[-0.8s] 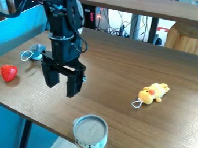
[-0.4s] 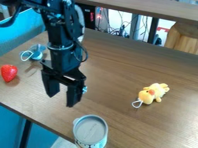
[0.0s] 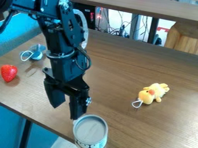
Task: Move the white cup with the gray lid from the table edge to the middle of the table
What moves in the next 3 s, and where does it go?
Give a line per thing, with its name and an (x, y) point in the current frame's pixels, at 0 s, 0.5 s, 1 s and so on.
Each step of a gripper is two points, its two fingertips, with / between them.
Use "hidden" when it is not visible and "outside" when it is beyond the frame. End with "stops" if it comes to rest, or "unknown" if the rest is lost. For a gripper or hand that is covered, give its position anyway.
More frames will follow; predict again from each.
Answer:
white cup with gray lid: (91, 133) (91, 133) (91, 133) (104, 118) (108, 99) (107, 90) (106, 84)
black robot gripper: (58, 106)/(74, 118) (62, 132)/(81, 137) (62, 147)/(84, 147) (81, 129)/(98, 141) (89, 112)/(108, 119) (89, 98)/(107, 105) (88, 90)/(106, 96)

